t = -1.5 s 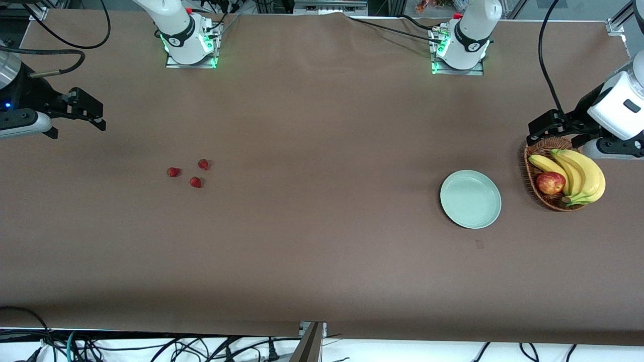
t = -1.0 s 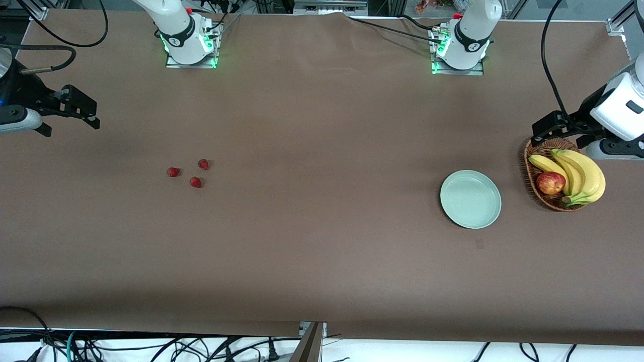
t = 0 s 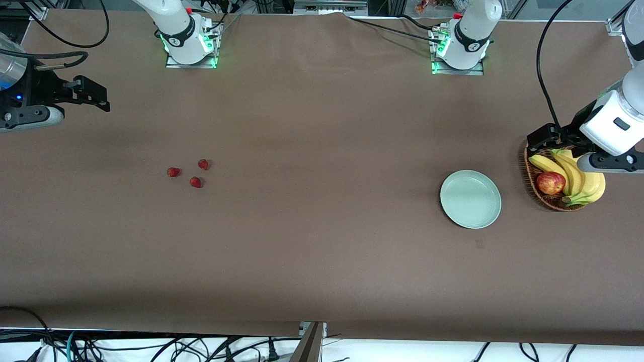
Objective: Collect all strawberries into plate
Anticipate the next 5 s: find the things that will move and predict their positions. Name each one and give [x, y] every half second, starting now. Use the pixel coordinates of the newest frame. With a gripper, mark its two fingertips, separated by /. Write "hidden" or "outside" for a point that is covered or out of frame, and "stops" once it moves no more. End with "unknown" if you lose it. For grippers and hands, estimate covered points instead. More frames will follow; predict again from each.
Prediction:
robot's right gripper: [66, 114]/[107, 109] [66, 112]/[107, 107] [64, 110]/[105, 106] [89, 127]/[126, 123] [138, 169]/[167, 165] [153, 179]/[179, 177] [156, 172]/[181, 171] [162, 173]/[179, 171] [166, 174]/[174, 173] [160, 174]/[169, 173] [210, 174]/[220, 174]

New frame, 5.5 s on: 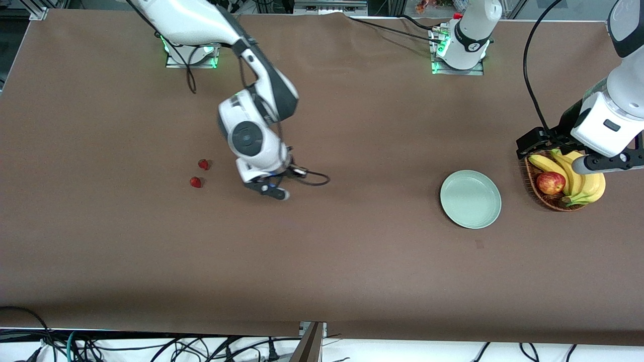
robot's left gripper: [519, 155]/[559, 151] [523, 155]/[563, 151] [524, 155]/[564, 151] [524, 155]/[564, 151] [522, 155]/[562, 151] [451, 160]/[487, 162] [353, 179]/[382, 188] [307, 177]/[332, 187] [306, 175]/[328, 185] [313, 183]/[322, 187] [323, 186]/[332, 190]
robot's right gripper: [286, 172]/[295, 175] [337, 170]/[346, 175] [336, 171]/[352, 181] [296, 178]/[315, 189] [242, 180]/[265, 186] [199, 184]/[223, 185] [181, 183]/[203, 183] [182, 181]/[202, 181] [184, 182]/[202, 182] [188, 182]/[200, 182] [195, 185]/[204, 185]

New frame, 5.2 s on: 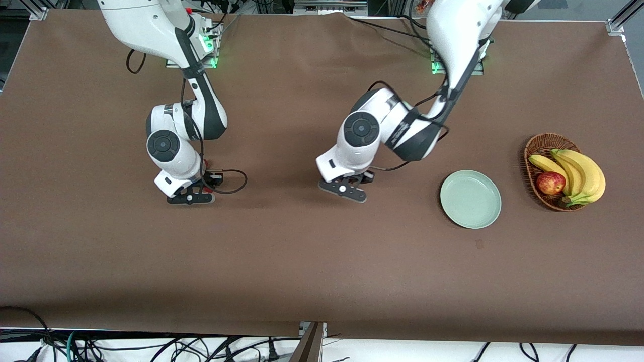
red strawberry: hidden hidden hidden [378, 177] [388, 182] [389, 185] [380, 185] hidden hidden hidden hidden
robot's left gripper: [342, 176]/[351, 180] [410, 185]/[421, 188] [466, 200]/[476, 204] [465, 198]/[474, 201] [460, 197]/[486, 206] [434, 193]/[462, 202] [397, 183]/[425, 187] [369, 184]/[395, 183] [368, 185]/[391, 183] [377, 187]/[386, 186] [419, 188]/[429, 188]
robot's right gripper: [202, 187]/[212, 186] [242, 186]/[252, 187] [322, 181]/[331, 184] [373, 177]/[380, 180] [372, 174]/[386, 181] [355, 179]/[373, 187] [293, 187]/[320, 192] [224, 187]/[252, 187] [188, 177]/[215, 176] [188, 164]/[207, 164] [194, 163]/[202, 163]

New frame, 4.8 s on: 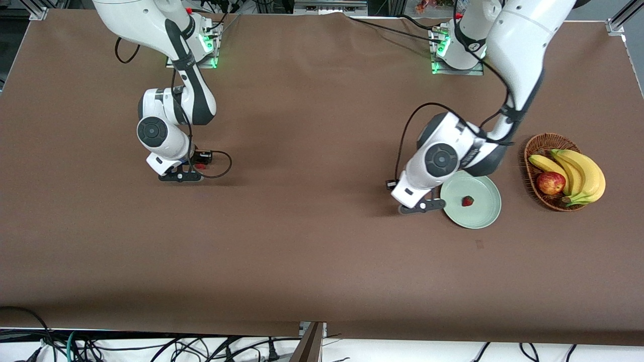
red strawberry: [201, 165] [201, 168] [236, 176] [310, 185] hidden hidden hidden hidden hidden hidden hidden
robot's left gripper: [396, 188]/[405, 186] [456, 195]/[466, 195] [453, 196]/[463, 197] [449, 196]/[476, 200] [457, 200]/[486, 203] [432, 194]/[460, 196] [426, 193]/[454, 194] [403, 193]/[429, 186] [369, 184]/[391, 173] [374, 182]/[384, 177] [381, 182]/[389, 178]
robot's right gripper: [191, 163]/[205, 163] [195, 165]/[203, 165] [232, 173]/[240, 173] [306, 182]/[314, 184] [364, 176]/[370, 179] [379, 171]/[387, 176] [359, 178]/[375, 189] [292, 193]/[313, 202] [213, 189]/[242, 191] [154, 162]/[188, 157] [106, 143]/[140, 133]

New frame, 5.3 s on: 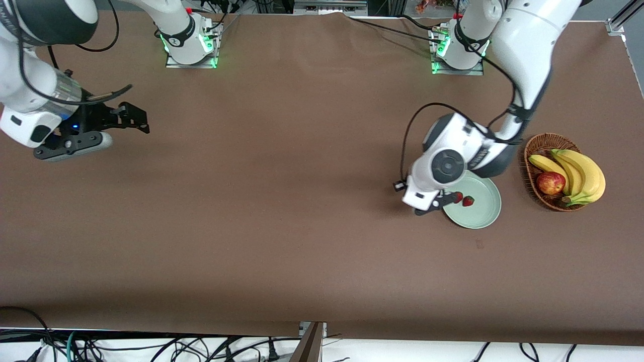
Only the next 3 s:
robot's left gripper: [406, 184]/[415, 180] [468, 193]/[477, 192] [465, 189]/[487, 189] [476, 199]/[507, 198] [515, 187]/[555, 189] [538, 154]/[581, 159] [529, 126]/[571, 129]
robot's right gripper: [112, 139]/[147, 130] [104, 130]/[142, 122] [93, 125]/[132, 119] [88, 134]/[128, 127] stops

